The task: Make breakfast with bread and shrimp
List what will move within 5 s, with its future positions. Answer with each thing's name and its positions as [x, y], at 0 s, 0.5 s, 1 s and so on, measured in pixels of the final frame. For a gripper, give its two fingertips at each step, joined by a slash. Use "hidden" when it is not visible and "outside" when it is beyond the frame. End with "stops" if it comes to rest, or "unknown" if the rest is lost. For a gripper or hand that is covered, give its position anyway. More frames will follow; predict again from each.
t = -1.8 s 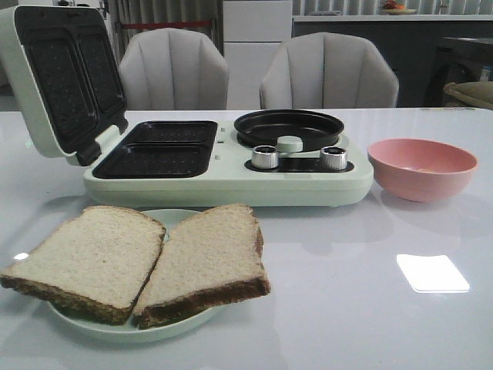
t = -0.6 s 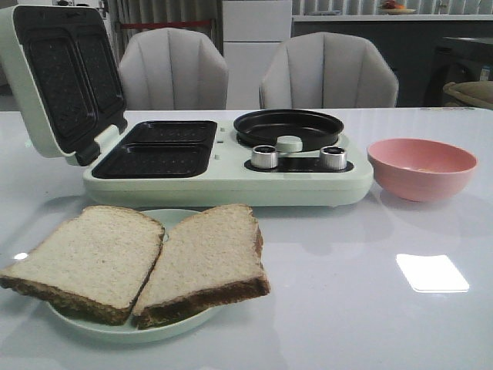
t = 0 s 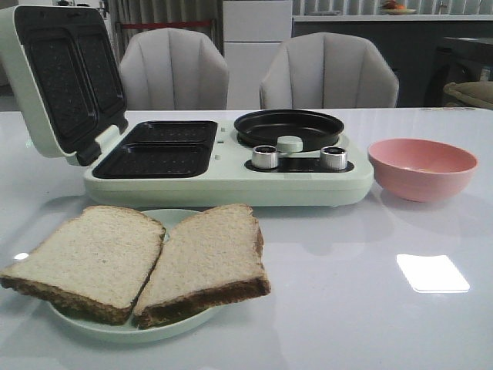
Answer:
bread slice: [88, 261] [88, 261] [88, 261] [88, 261] [88, 261] [88, 261] [88, 261] [88, 261] [90, 259] [95, 243] [105, 171]
robot's left gripper: outside outside outside outside [5, 196]/outside [33, 255]/outside [47, 247]/[11, 320] [59, 250]/[22, 317] [59, 263]/[36, 305] [40, 263]/[30, 280] [33, 175]/[27, 193]

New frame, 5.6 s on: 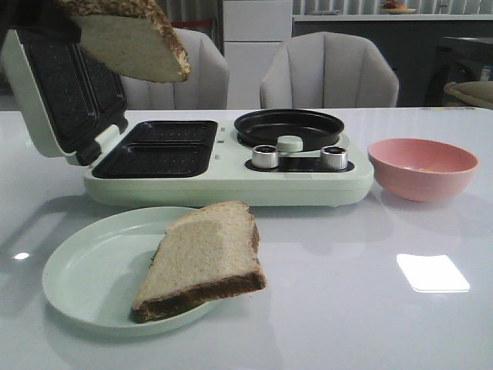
bread slice: [119, 38] [157, 50] [166, 82] [166, 102] [166, 122] [163, 126] [160, 130] stops
robot's left gripper: [63, 11]/[62, 28] [119, 27]/[119, 39] [138, 65]/[138, 75] [140, 94]/[140, 104] [147, 119]/[149, 128] [143, 117]/[146, 146] [129, 101]/[134, 143] [141, 92]/[150, 135] outside/[138, 30] outside outside

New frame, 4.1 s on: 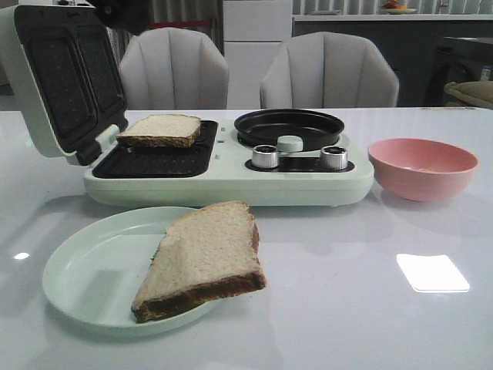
robot's left gripper: outside/[125, 16] outside outside outside outside outside outside outside outside stops
robot's right gripper: outside outside outside outside outside outside outside outside [291, 150]/[333, 175] [240, 203]/[278, 227] [226, 210]/[259, 235]

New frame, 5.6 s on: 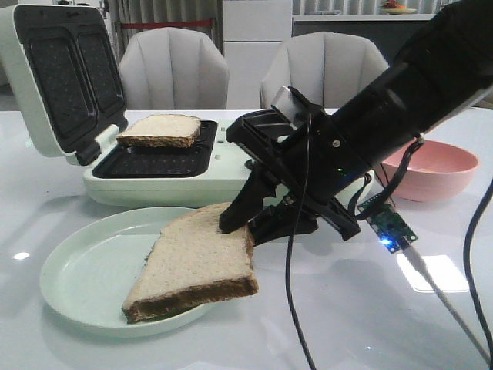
bread slice: [196, 263] [179, 213] [162, 164] [149, 126] [153, 133] [155, 141] stops
robot's right gripper: [220, 228]/[240, 243] [215, 129]/[233, 145] [168, 53]/[183, 69] [170, 100]/[184, 111] [147, 96]/[182, 118] [172, 90]/[210, 96] [220, 3]/outside outside outside outside outside

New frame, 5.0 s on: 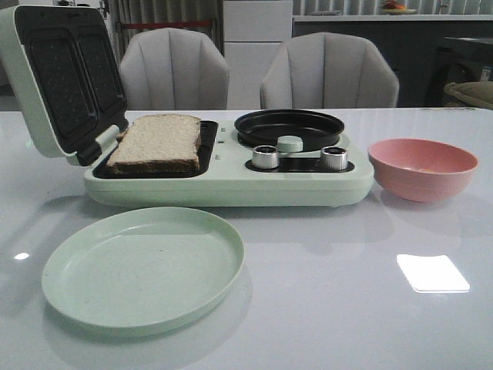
mint green sandwich maker lid: [63, 82] [63, 82] [63, 82] [63, 82] [63, 82] [63, 82] [68, 81] [134, 113] [150, 115] [154, 122] [154, 122]
robot's left gripper: outside outside outside outside outside outside outside/[2, 27] [64, 47]/[72, 22] [155, 80]/[172, 63] [144, 65]/[162, 54] outside

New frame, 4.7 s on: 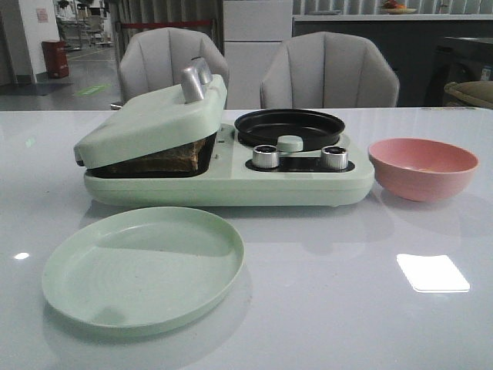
pink bowl: [422, 169] [422, 169] [422, 169] [422, 169] [422, 169] [422, 169] [422, 169] [422, 169] [422, 169] [417, 160] [407, 142]
robot's right gripper: outside outside outside outside outside outside outside [481, 2]/outside [454, 96]/outside [438, 159]/[474, 177] [436, 157]/[447, 164]

